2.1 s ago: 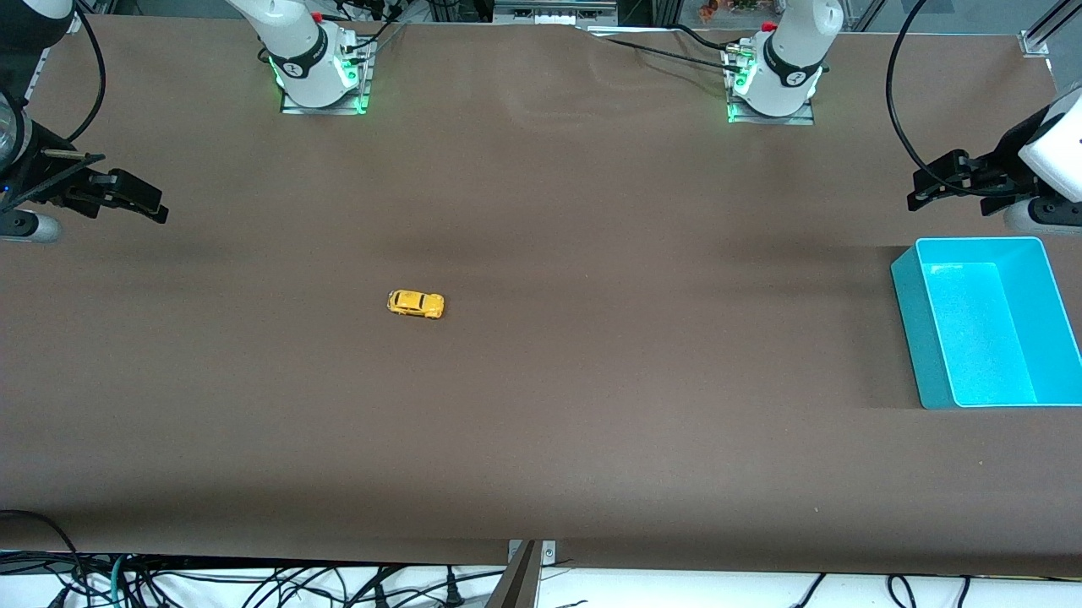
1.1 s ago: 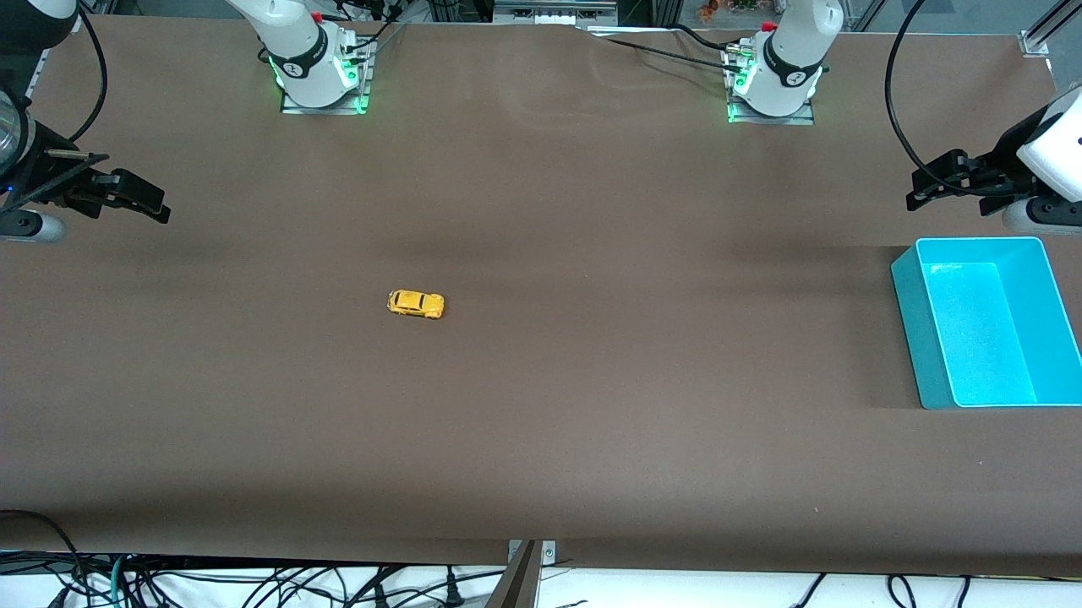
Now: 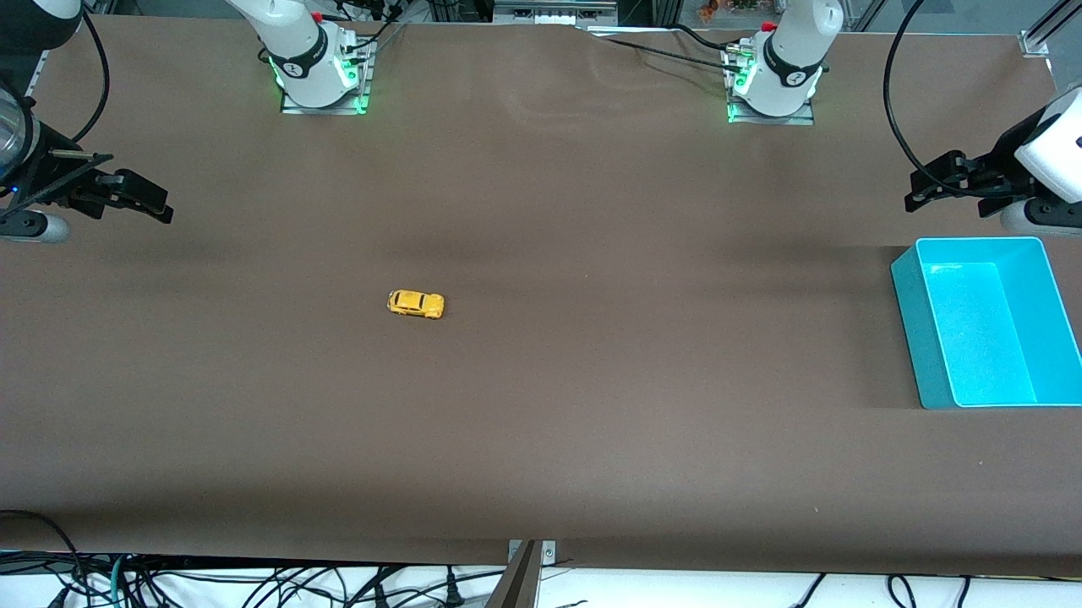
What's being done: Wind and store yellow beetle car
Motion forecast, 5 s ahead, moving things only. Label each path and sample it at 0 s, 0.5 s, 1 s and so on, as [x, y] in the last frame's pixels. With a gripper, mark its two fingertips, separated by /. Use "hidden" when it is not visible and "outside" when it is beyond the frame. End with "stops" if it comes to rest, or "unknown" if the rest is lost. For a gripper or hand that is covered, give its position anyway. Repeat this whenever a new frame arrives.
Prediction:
yellow beetle toy car: [416, 304] [416, 304] [416, 304] [416, 304] [416, 304] [416, 304] [416, 304] [416, 304] [416, 304] [412, 307] [385, 308]
robot's right gripper: [104, 213]/[167, 217] [111, 215]/[174, 218] [122, 222]/[184, 225] [224, 248]/[283, 238] [310, 275]/[360, 249] [359, 309]/[385, 268] [405, 315]/[422, 275] [412, 317]/[426, 279] [413, 317]/[420, 290] [412, 317]/[417, 298] [392, 318]/[396, 299]

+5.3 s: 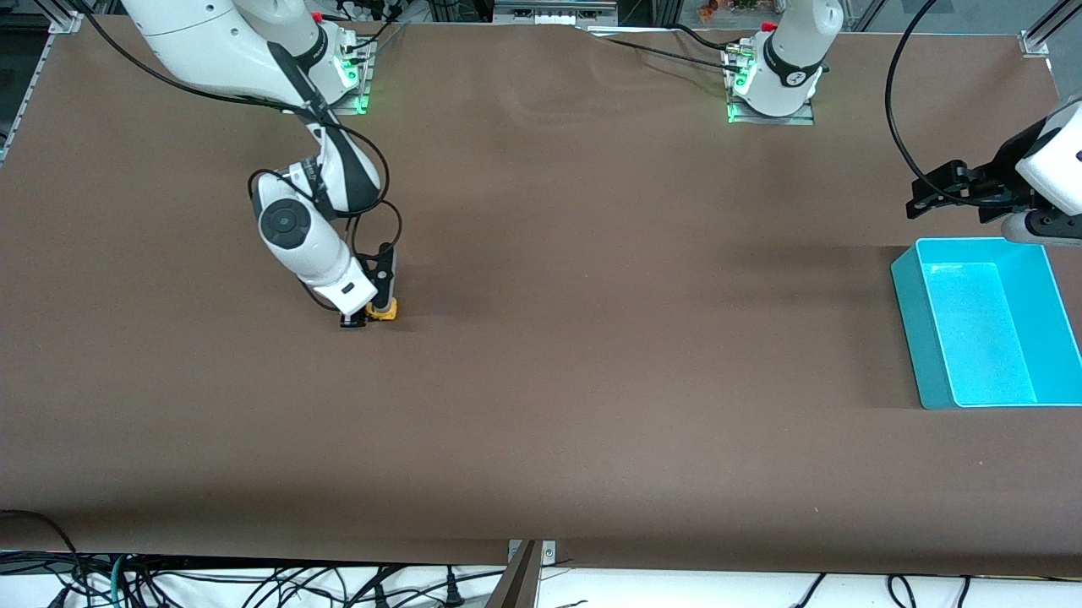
yellow beetle toy car: [370, 309] [336, 310] [302, 311] [298, 306] [303, 299] [499, 300] [699, 301] [865, 302] stops
robot's left gripper: [912, 210]/[978, 215] [912, 210]/[978, 215] [912, 210]/[978, 215] [912, 210]/[978, 215] [912, 210]/[977, 215] [911, 210]/[977, 215] [908, 214]/[973, 219] [909, 217]/[973, 221] [880, 224]/[942, 231] [844, 233]/[893, 266] [845, 242]/[873, 289]
robot's right gripper: [366, 319]/[369, 300] [327, 321]/[329, 301] [297, 321]/[299, 302] [291, 320]/[292, 298] [282, 316]/[280, 274] [255, 317]/[260, 270] [248, 329]/[278, 286] [184, 342]/[230, 305] [124, 308]/[183, 279] [108, 243]/[173, 239] [60, 212]/[120, 223]

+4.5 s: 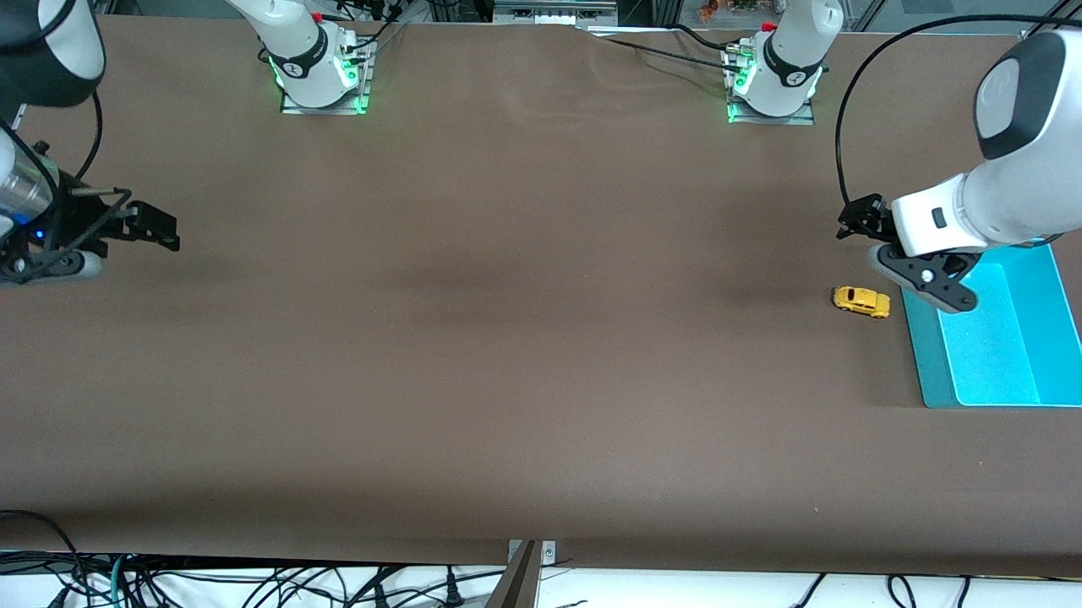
yellow beetle toy car: [861, 302] [861, 302] [861, 302] [861, 302] [861, 302] [861, 302] [861, 302] [862, 301] [863, 301] [863, 301] [885, 298]
robot's left gripper: [844, 232]/[896, 264] [844, 240]/[872, 286] [837, 257]/[852, 303] [852, 268]/[857, 311] [865, 279]/[867, 320] [859, 281]/[861, 320] [857, 277]/[859, 315] [860, 287]/[861, 310] [862, 290]/[863, 308] [862, 290]/[863, 308] [871, 287]/[872, 306]
robot's right gripper: [108, 249]/[174, 244] [61, 212]/[122, 223] stops

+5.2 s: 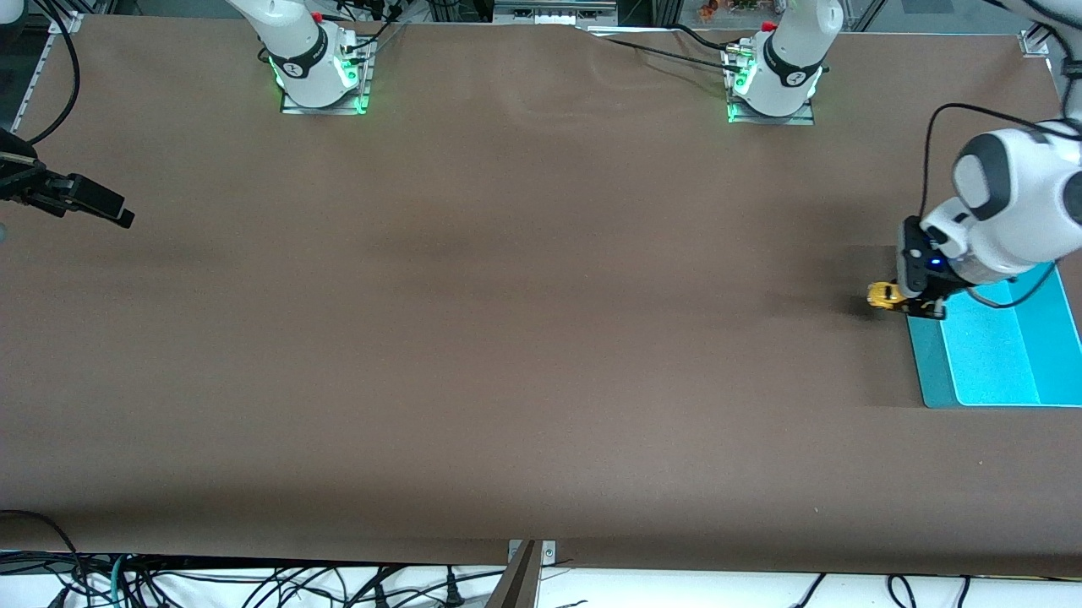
yellow beetle toy car: [896, 297] [987, 288] [995, 307] [973, 322] [969, 327] stops
robot's left gripper: [898, 286]/[899, 307] [990, 276]/[992, 298] [999, 296]/[1002, 317] [973, 314]/[976, 333] [961, 318]/[965, 339] [978, 298]/[987, 343] [953, 281]/[977, 329] [910, 259]/[955, 301] [919, 232]/[980, 250] [908, 213]/[968, 220] [910, 209]/[974, 216]

